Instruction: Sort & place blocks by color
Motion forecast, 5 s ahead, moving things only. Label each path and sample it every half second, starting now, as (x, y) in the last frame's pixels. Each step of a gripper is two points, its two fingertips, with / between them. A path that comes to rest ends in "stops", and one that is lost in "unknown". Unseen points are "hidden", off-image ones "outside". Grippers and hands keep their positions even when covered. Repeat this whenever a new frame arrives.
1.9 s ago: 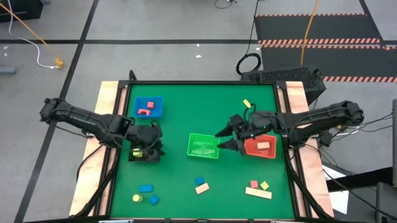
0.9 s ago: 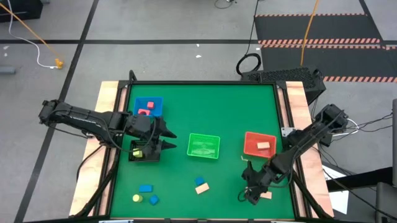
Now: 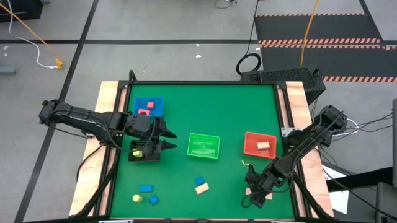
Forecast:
long wooden plank: (259, 193) (259, 193) (259, 193) (259, 193) (256, 195) (255, 179) (255, 157) (258, 150) stops
robot's left gripper: (177, 137)/(177, 146) (177, 137)/(177, 146) (177, 137)/(177, 146) (177, 137)/(177, 146) (177, 137)/(176, 146) (177, 137)/(176, 146) (177, 131)/(178, 140) (178, 124)/(179, 133) stops
robot's right gripper: (256, 203)/(260, 194) (256, 198)/(261, 189) (256, 199)/(259, 190) (257, 194)/(259, 188) (255, 199)/(255, 195) (240, 169)/(240, 164) (250, 149)/(252, 144) (256, 150)/(258, 146) (259, 154)/(262, 148) (247, 148)/(251, 142) (227, 169)/(228, 163)

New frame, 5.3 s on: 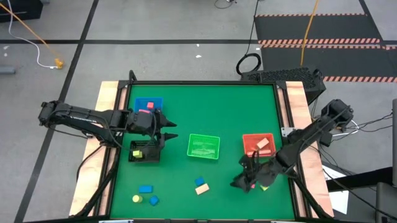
yellow cube: (264, 186) (264, 186) (264, 186) (264, 186) (264, 187) (255, 179) (229, 155) (211, 137) (203, 134) (200, 133) (198, 133)
robot's left gripper: (177, 125)/(178, 135) (177, 126)/(178, 135) (177, 125)/(178, 135) (177, 125)/(178, 135) (177, 125)/(178, 135) (177, 125)/(178, 135) (182, 122)/(183, 133) (195, 125)/(195, 136) (199, 126)/(198, 137) stops
robot's right gripper: (231, 185)/(233, 180) (259, 197)/(267, 195) (262, 190)/(271, 186) (256, 187)/(266, 185) (261, 188)/(266, 187) (254, 184)/(255, 184) (227, 151)/(227, 150) (205, 133)/(205, 132) (200, 133)/(199, 132) (195, 133)/(195, 132) (195, 132)/(195, 131)

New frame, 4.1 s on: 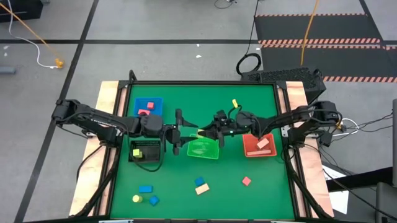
yellow cube: (201, 133) (199, 133) (198, 133) (197, 135) (184, 135) (161, 143) hidden hidden hidden hidden hidden
green bin: (203, 146) (203, 146) (203, 146) (203, 146) (203, 146) (203, 146) (203, 146) (203, 146) (205, 148) (210, 154) (212, 157)
robot's left gripper: (199, 127)/(198, 138) (199, 128)/(198, 139) (201, 129)/(201, 138) (201, 131)/(200, 138) (192, 129)/(192, 136) (158, 142)/(158, 148) (152, 148)/(152, 155) (152, 146)/(152, 154) (163, 143)/(164, 151) (168, 146)/(169, 155) (167, 151)/(167, 160)
robot's right gripper: (198, 133)/(198, 132) (195, 132)/(195, 131) (195, 133)/(195, 131) (196, 134)/(195, 131) (210, 135)/(212, 130) (210, 136)/(212, 131) (212, 141)/(212, 135) (205, 163)/(205, 154) (203, 185)/(202, 176) (203, 194)/(201, 184) (207, 205)/(205, 194)

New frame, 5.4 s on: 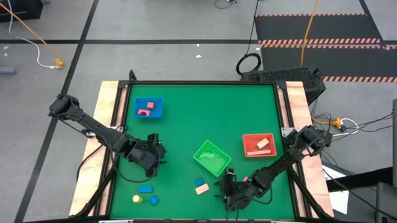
short wooden block: (202, 188) (202, 188) (202, 188) (202, 188) (201, 187) (201, 190) (213, 184) (241, 160) (259, 146) hidden (262, 149)
green bin: (212, 158) (211, 151) (210, 150) (210, 150) (208, 149) stops
robot's right gripper: (214, 195)/(214, 185) (212, 178)/(214, 169) (211, 194)/(211, 184) (205, 190)/(206, 180) (203, 191)/(202, 181) (203, 190)/(202, 184) (211, 193)/(210, 187) (245, 161)/(247, 156) (263, 148)/(267, 144) (262, 160)/(268, 153) (231, 188)/(234, 181)

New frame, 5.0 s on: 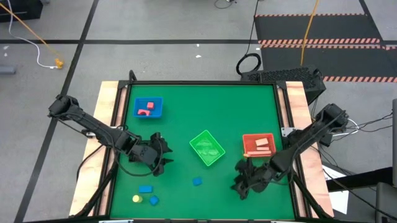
robot's right gripper: (231, 188)/(234, 181) (215, 202)/(214, 195) (235, 180)/(241, 176) (243, 179)/(249, 175) (243, 186)/(249, 181) (242, 188)/(246, 181) (241, 191)/(247, 188) (240, 186)/(249, 185) (236, 189)/(246, 189) (240, 187)/(246, 186) (241, 184)/(244, 182)

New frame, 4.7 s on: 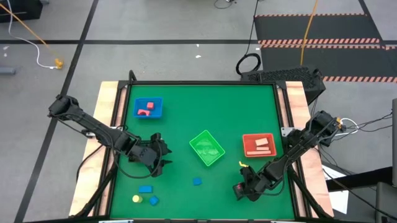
red cube: (241, 185) (239, 184) (239, 184) (239, 184) (239, 183) (230, 181) (214, 165) (204, 134) (200, 123) (193, 121) (188, 121)
robot's left gripper: (172, 152)/(172, 161) (172, 152)/(172, 161) (171, 152)/(172, 161) (171, 152)/(172, 161) (171, 152)/(172, 161) (173, 152)/(174, 161) (186, 145)/(186, 155) (191, 132)/(192, 142) (190, 113)/(194, 120) (194, 115)/(197, 123) (194, 118)/(195, 120)
robot's right gripper: (242, 184)/(245, 183) (239, 186)/(244, 182) (237, 182)/(242, 177) (235, 188)/(238, 180) (237, 187)/(238, 180) (231, 187)/(232, 183) (211, 170)/(211, 165) (202, 136)/(203, 131) (199, 124)/(200, 119) (189, 123)/(190, 118) (187, 124)/(188, 118)

